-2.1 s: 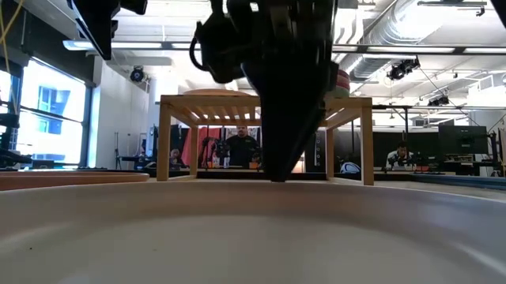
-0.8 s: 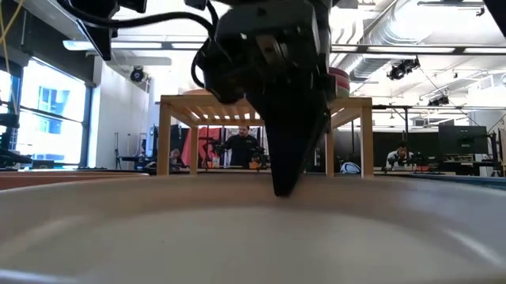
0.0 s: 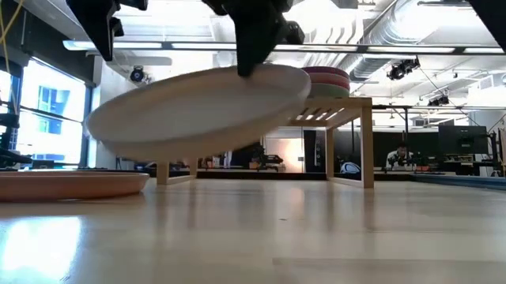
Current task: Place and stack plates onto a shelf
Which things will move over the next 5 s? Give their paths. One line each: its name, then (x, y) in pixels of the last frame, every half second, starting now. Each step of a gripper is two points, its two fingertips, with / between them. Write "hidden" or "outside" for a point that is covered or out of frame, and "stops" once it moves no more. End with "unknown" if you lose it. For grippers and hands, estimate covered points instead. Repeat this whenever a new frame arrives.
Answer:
white plate: (198, 113) (210, 104) (214, 95) (193, 83) (173, 70) (165, 63) (160, 58) (157, 49) (172, 49) (197, 53) (207, 48)
robot's left gripper: (110, 61)/(108, 58) (107, 65)/(104, 60) (136, 58)/(141, 50) (141, 59)/(147, 51) (142, 59)/(149, 53) (141, 60)/(147, 54) (144, 57)/(144, 57) (144, 57)/(144, 57) (143, 64)/(143, 64) (172, 64)/(172, 64) (182, 59)/(183, 59)
robot's right gripper: (247, 79)/(247, 79) (251, 74)/(251, 74) (254, 70)/(254, 70) (239, 65)/(239, 65) (220, 58)/(220, 58) (215, 55)/(215, 55) (214, 54)/(214, 54) (206, 49)/(211, 53) (215, 28)/(226, 38) (235, 13)/(243, 22) (250, 32)/(257, 38)

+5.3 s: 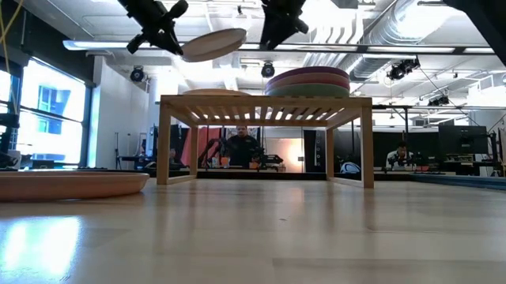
white plate: (213, 45) (215, 67) (216, 81) (216, 90) stops
robot's left gripper: (182, 54)/(182, 54) (185, 71)/(186, 71) (185, 88)/(186, 88) (185, 93)/(186, 93) (185, 93)/(186, 93) (186, 92)/(190, 90) (182, 68)/(186, 65) (149, 61)/(152, 59) (107, 79)/(109, 76) (51, 113)/(53, 112) (27, 144)/(29, 144)
robot's right gripper: (262, 44)/(267, 48) (271, 54)/(277, 57) (274, 56)/(279, 59) (274, 56)/(279, 59) (275, 57)/(280, 60) (275, 57)/(280, 60) (280, 59)/(285, 62) (283, 60)/(288, 63) (283, 60)/(288, 63) (285, 59)/(292, 63) (282, 48)/(289, 53)

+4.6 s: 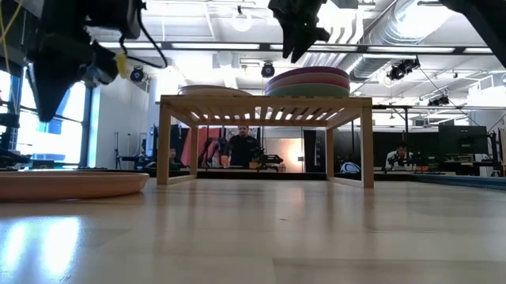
orange plate: (52, 185) (52, 185) (52, 185) (50, 185) (49, 183) (68, 153) (131, 75) (179, 46) (203, 59) (216, 74) (217, 84)
robot's left gripper: (46, 121)/(47, 120) (27, 146)/(29, 146) (23, 165)/(26, 166) (14, 184)/(17, 184) (18, 183)/(18, 183) (61, 151)/(61, 151) (112, 81)/(112, 81) (152, 52)/(152, 52) (174, 64)/(174, 64) (187, 76)/(187, 76) (186, 89)/(187, 89)
robot's right gripper: (285, 58)/(292, 62) (281, 45)/(288, 51) (277, 34)/(284, 40) (277, 33)/(284, 39) (277, 33)/(284, 39) (277, 33)/(284, 39) (277, 34)/(284, 39) (271, 35)/(279, 38) (278, 37)/(285, 36) stops

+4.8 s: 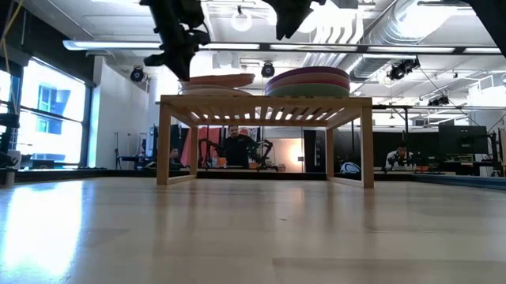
robot's left gripper: (186, 84)/(186, 84) (187, 92)/(188, 92) (186, 92)/(189, 91) (191, 91)/(195, 89) (187, 86)/(192, 84) (197, 84)/(201, 82) (196, 99)/(200, 97) (195, 90)/(198, 88) (158, 56)/(160, 53) (96, 33)/(95, 29) (19, 49)/(14, 43)
robot's right gripper: (279, 39)/(286, 37) (282, 40)/(289, 38) (282, 40)/(289, 38) (282, 40)/(289, 38) (282, 40)/(289, 38) (281, 41)/(288, 39) (281, 41)/(288, 40) (281, 41)/(288, 40) (278, 41)/(284, 42) (278, 25)/(287, 31) (276, 1)/(288, 10)

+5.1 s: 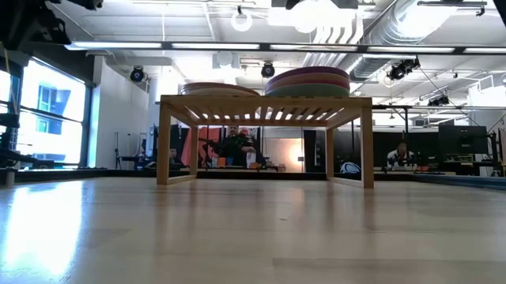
robot's left gripper: (11, 49)/(5, 43) outside outside outside outside outside outside outside outside outside (65, 113)/(65, 113)
robot's right gripper: outside/(288, 7) outside/(287, 7) (274, 14)/(288, 23) (272, 14)/(286, 23) (272, 14)/(286, 23) (272, 14)/(286, 23) (272, 14)/(286, 23) (269, 12)/(283, 22) (269, 12)/(283, 22) (261, 15)/(273, 24) (241, 18)/(252, 27)

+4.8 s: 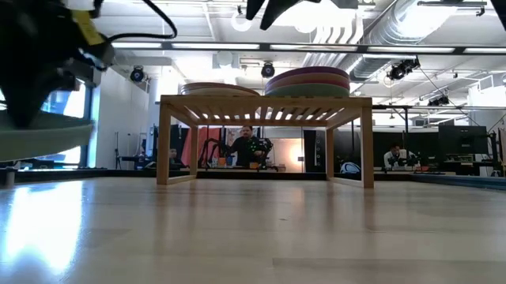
pale green plate: (14, 135) (97, 99) (143, 73) (165, 54) (173, 49) (183, 49) (195, 56) (206, 63) (217, 70) (223, 66) (224, 56)
robot's left gripper: (20, 129)/(20, 129) (95, 96)/(95, 96) (132, 72)/(132, 72) (149, 64)/(149, 64) (158, 60)/(158, 60) (159, 62)/(159, 61) (160, 65)/(163, 62) (160, 67)/(165, 60) (174, 53)/(180, 45) (171, 48)/(177, 40) (170, 50)/(176, 43)
robot's right gripper: (252, 20)/(264, 27) (225, 12)/(236, 22) (222, 21)/(235, 32) (220, 25)/(233, 36) (219, 35)/(231, 45) (227, 43)/(228, 44) (232, 48)/(232, 48) (244, 60)/(244, 60) (246, 67)/(246, 67) (247, 69)/(247, 69) (244, 54)/(244, 54)

